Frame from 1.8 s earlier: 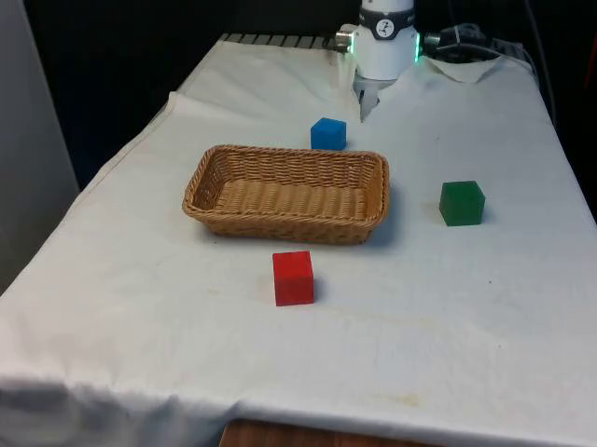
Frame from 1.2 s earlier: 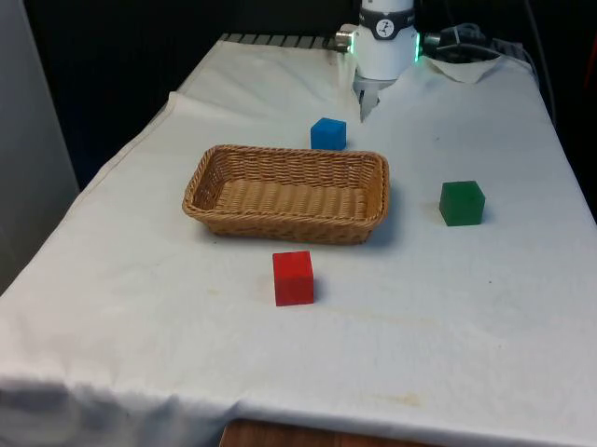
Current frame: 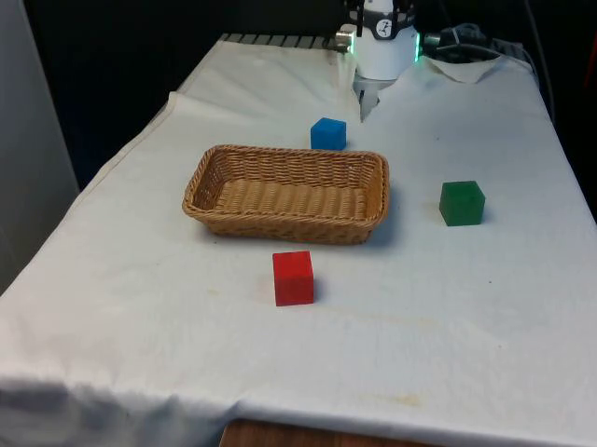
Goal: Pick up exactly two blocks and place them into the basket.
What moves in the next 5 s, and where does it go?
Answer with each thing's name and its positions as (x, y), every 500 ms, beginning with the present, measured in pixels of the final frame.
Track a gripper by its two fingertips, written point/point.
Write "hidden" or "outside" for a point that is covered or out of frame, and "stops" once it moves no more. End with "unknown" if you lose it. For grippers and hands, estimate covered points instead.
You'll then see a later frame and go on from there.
black two-finger gripper: (359, 36)/(393, 39) (351, 40)/(383, 42) (347, 58)/(377, 59) (342, 75)/(371, 76) (338, 90)/(365, 91) (330, 98)/(365, 100) (318, 97)/(370, 99) (296, 113)/(346, 117) (294, 119)/(343, 126) (295, 121)/(344, 129) (300, 124)/(350, 131)

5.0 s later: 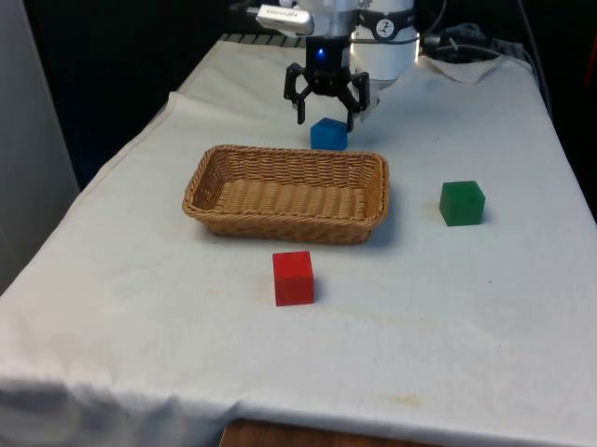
blue block: (328, 135) (328, 135) (328, 135) (326, 135) (326, 129) (326, 118) (318, 103) (306, 100) (298, 116) (287, 145) (274, 174)
black two-finger gripper: (300, 124)/(350, 131) (302, 126)/(350, 135) (305, 129)/(347, 138) (309, 133)/(342, 140) (311, 127)/(340, 134) (311, 115)/(342, 122) (301, 101)/(334, 106) (288, 100)/(323, 104) (280, 116)/(316, 120) (269, 145)/(305, 149) (254, 175)/(292, 180)

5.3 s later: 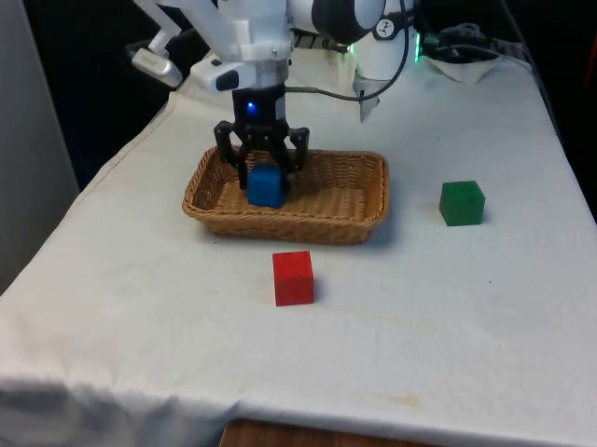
black two-finger gripper: (243, 188)/(285, 193) (235, 186)/(292, 192) (232, 178)/(293, 183) (224, 174)/(288, 177) (211, 186)/(277, 189) (196, 206)/(264, 212) (191, 225)/(262, 231) (196, 241)/(271, 245) (209, 248)/(285, 248) (236, 259)/(313, 255) (259, 270)/(334, 263)

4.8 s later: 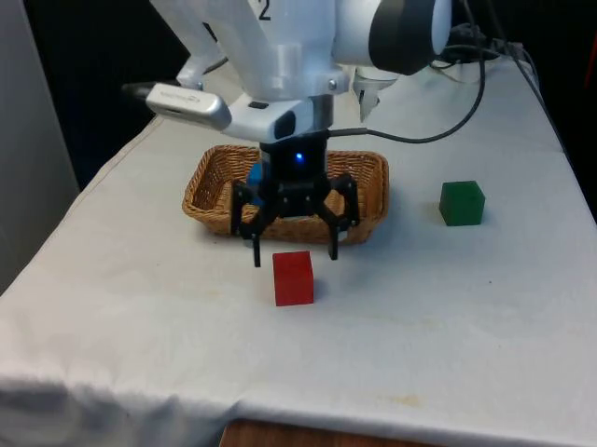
red block: (293, 278) (293, 278) (293, 278) (293, 278) (296, 278) (301, 276) (300, 266) (298, 256) (295, 238) (288, 214) (284, 195)
black two-finger gripper: (257, 266)/(334, 260) (260, 277)/(333, 268) (264, 284)/(336, 275) (267, 288)/(338, 278) (273, 293)/(334, 285) (280, 298)/(323, 291) (279, 287)/(323, 282) (277, 277)/(323, 272) (273, 260)/(321, 256) (266, 235)/(316, 233) (262, 215)/(312, 215)

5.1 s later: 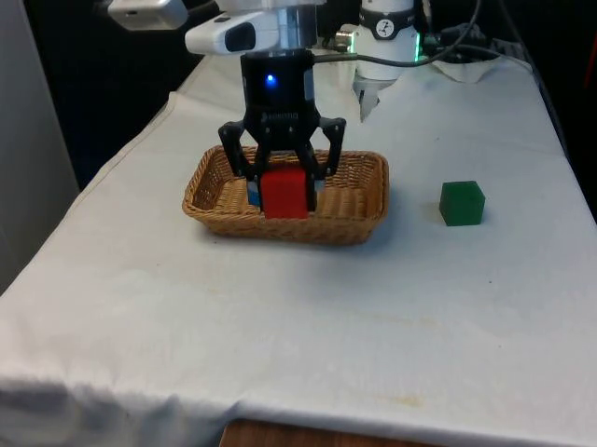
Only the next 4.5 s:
red block: (284, 191) (288, 182) (292, 174) (296, 165) (314, 166) (325, 179) (329, 191) (331, 196) stops
black two-finger gripper: (261, 211)/(312, 211) (266, 202)/(314, 202) (271, 193)/(317, 192) (275, 183)/(320, 183) (294, 183)/(337, 183) (307, 194)/(346, 195) (305, 199)/(353, 203) (304, 191)/(367, 194) (321, 178)/(386, 179) (331, 168)/(399, 168)

